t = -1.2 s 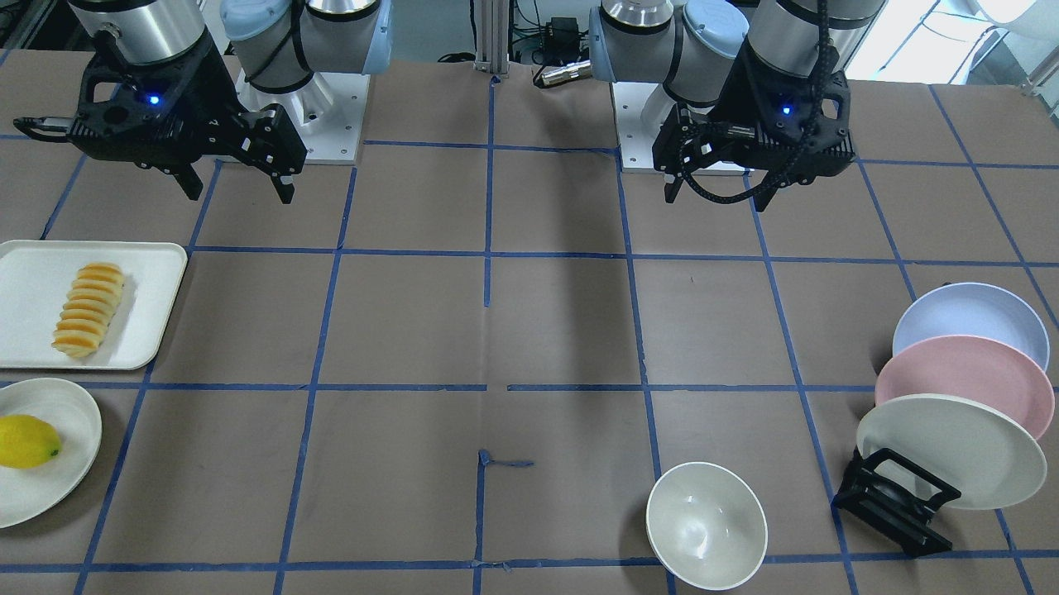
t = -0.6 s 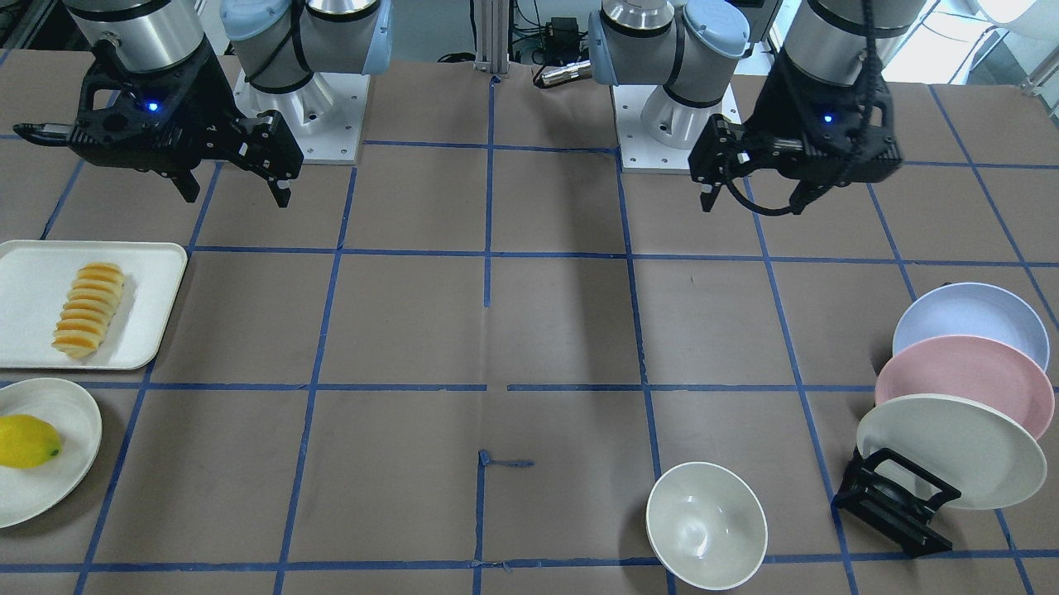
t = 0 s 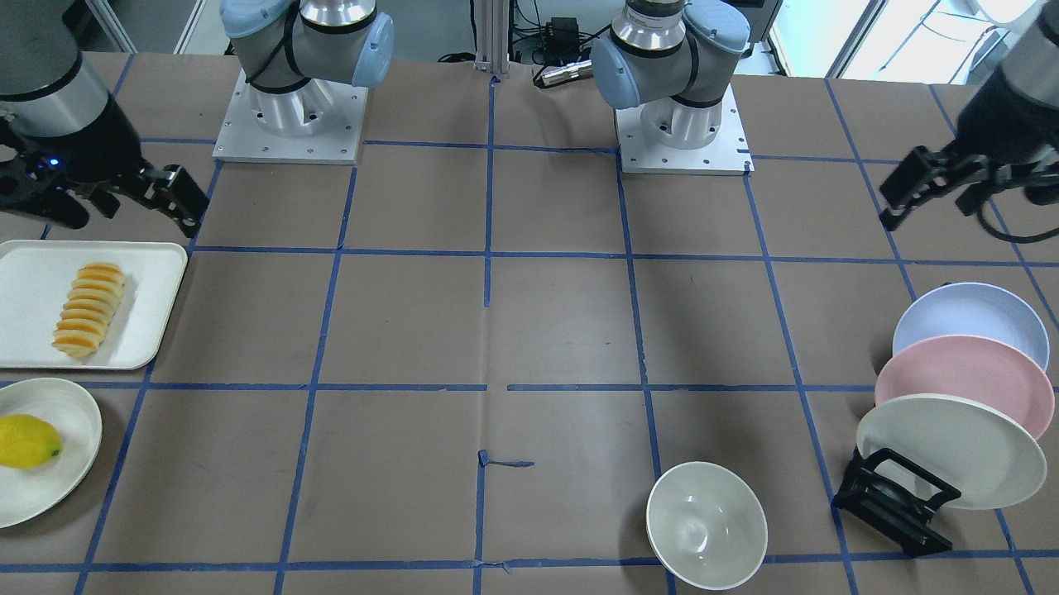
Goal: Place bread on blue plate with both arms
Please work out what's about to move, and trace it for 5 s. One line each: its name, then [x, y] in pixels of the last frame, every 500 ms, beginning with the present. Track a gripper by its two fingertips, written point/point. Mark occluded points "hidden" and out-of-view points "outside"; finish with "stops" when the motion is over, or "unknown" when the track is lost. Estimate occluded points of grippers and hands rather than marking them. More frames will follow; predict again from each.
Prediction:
sliced yellow bread loaf: [89, 309] [89, 309] [89, 309] [89, 309] [84, 310] [71, 312] [53, 313] [31, 309] [90, 309] [150, 309] [207, 311]
blue plate: [971, 334] [971, 334] [971, 334] [971, 334] [974, 331] [981, 323] [979, 303] [936, 252] [815, 275] [693, 297] [600, 319]
robot's left gripper: [951, 213]/[880, 226] [1049, 220]/[1006, 249] outside/[1029, 290] [1050, 279]/[1018, 310] [1036, 289]/[1016, 309] [1026, 299]/[1024, 301] [1036, 283]/[1036, 283] [998, 214]/[998, 214] [893, 220]/[893, 220] [768, 270]/[768, 270] [634, 355]/[634, 355]
robot's right gripper: [191, 232]/[115, 214] [86, 289]/[11, 275] [64, 308]/outside [99, 312]/[40, 304] [113, 310]/[55, 302] [110, 314]/[62, 306] [59, 314]/[45, 311] [25, 312]/[10, 310] [71, 315]/[60, 314] [161, 311]/[150, 310] [203, 308]/[193, 308]

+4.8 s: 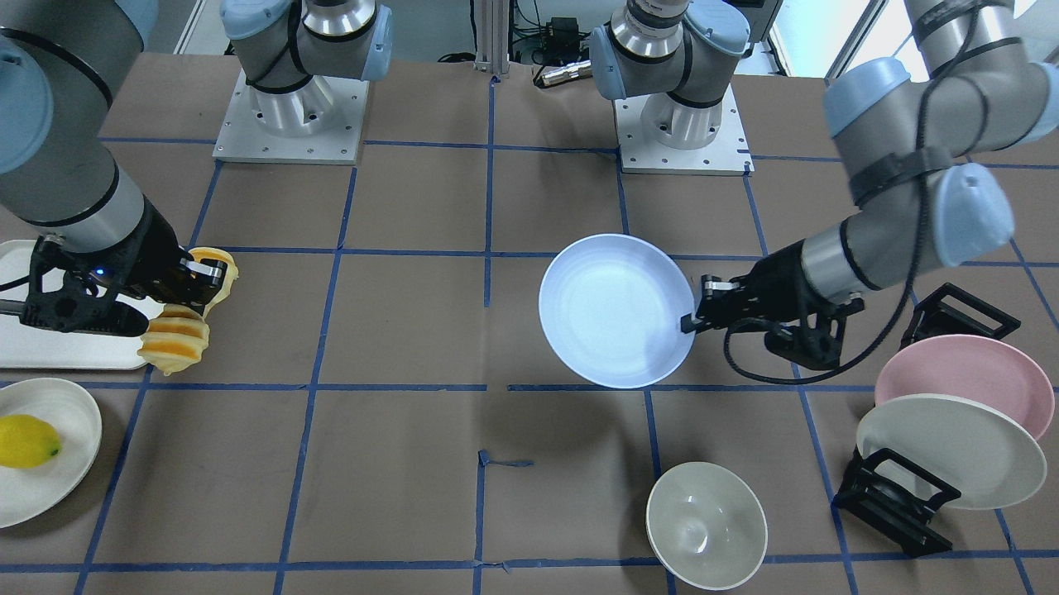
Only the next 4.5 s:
sliced yellow bread loaf: [187, 309] [239, 315] [291, 320] [343, 325] [405, 339] [468, 352] [486, 357] stops
blue plate: [617, 311] [572, 333] [527, 354] [483, 376] stops
robot's left gripper: [682, 327]/[682, 327] [575, 367]/[575, 367] [548, 382]/[548, 382] [581, 398]/[550, 391] [674, 364]/[612, 355] [747, 252]/[672, 248] [761, 201]/[680, 202] [743, 194]/[662, 194] [752, 205]/[670, 204] [750, 215]/[666, 209]
robot's right gripper: [196, 309]/[185, 308] [220, 308]/[210, 307] [276, 307]/[266, 307] [349, 317]/[339, 317] [433, 331]/[424, 331] [480, 348]/[472, 348] [484, 358]/[477, 358] [504, 354]/[464, 353] [505, 345]/[444, 344] [425, 313]/[354, 310]

